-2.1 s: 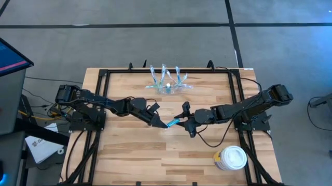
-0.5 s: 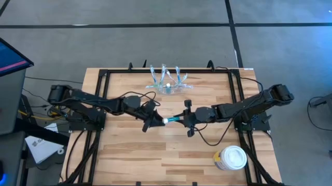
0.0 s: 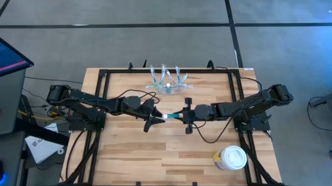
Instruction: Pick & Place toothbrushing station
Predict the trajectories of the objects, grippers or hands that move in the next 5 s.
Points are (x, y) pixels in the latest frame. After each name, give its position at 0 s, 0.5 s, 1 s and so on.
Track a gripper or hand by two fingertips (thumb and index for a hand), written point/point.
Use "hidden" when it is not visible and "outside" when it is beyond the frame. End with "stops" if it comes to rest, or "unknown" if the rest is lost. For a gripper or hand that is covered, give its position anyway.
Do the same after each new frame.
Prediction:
blue toothpaste tube with white cap: (171, 116) (171, 109) (171, 108) (171, 108) (170, 109) stops
human hand on the right: outside outside outside outside outside outside outside outside (305, 34)/(300, 36) (280, 65)/(275, 66) outside
robot's left gripper: (166, 115)/(166, 119) (166, 107)/(167, 111) (166, 105)/(167, 110) (161, 104)/(162, 109) (162, 105)/(163, 110) (163, 105)/(163, 110) (162, 104)/(163, 110) (162, 104)/(163, 109) (168, 104)/(169, 109) stops
robot's right gripper: (173, 118)/(173, 115) (173, 112)/(173, 110) (173, 109)/(173, 107) (173, 110)/(173, 107) (171, 111)/(171, 108) stops

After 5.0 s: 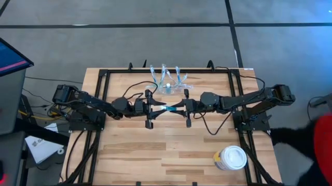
blue toothpaste tube with white cap: (168, 108) (168, 108) (168, 108) (168, 107) (166, 101) (164, 96) (166, 95) (170, 93) (169, 89) (169, 84) (168, 81)
robot's left gripper: (166, 104)/(167, 110) (165, 105)/(165, 110) (165, 105)/(165, 109) (165, 106)/(165, 109) (164, 100)/(164, 103) (163, 92)/(164, 95) (164, 91)/(165, 94) (169, 90)/(170, 92) (167, 84)/(169, 86) (167, 78)/(169, 80) (166, 77)/(168, 78)
robot's right gripper: (170, 111)/(170, 108) (170, 110)/(170, 108) (170, 110)/(170, 108) (170, 112)/(170, 104) (173, 107)/(173, 102) stops

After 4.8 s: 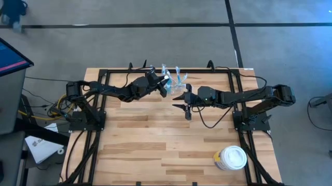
robot's left gripper: (166, 77)/(168, 78) (168, 76)/(170, 78) (169, 77)/(171, 79) (169, 78)/(171, 79) (169, 78)/(171, 80) (170, 78)/(172, 81) (170, 78)/(172, 81) (170, 78)/(172, 81) (169, 78)/(173, 82) (169, 78)/(173, 82) (169, 81)/(172, 85)

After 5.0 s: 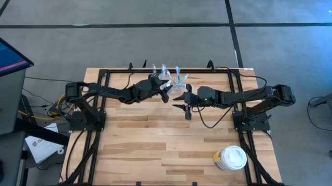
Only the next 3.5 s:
robot's left gripper: (169, 81)/(172, 85) (160, 89)/(163, 95) (152, 98)/(154, 103) (145, 104)/(146, 110) (140, 106)/(141, 112) (137, 111)/(137, 117) (134, 109)/(134, 114) (130, 105)/(130, 110)
robot's right gripper: (173, 105)/(173, 100) (174, 104)/(175, 100) (186, 102)/(186, 98) (194, 105)/(195, 103) (201, 107)/(201, 104) (205, 108)/(205, 106) (208, 109)/(208, 106) (209, 109)/(209, 107)

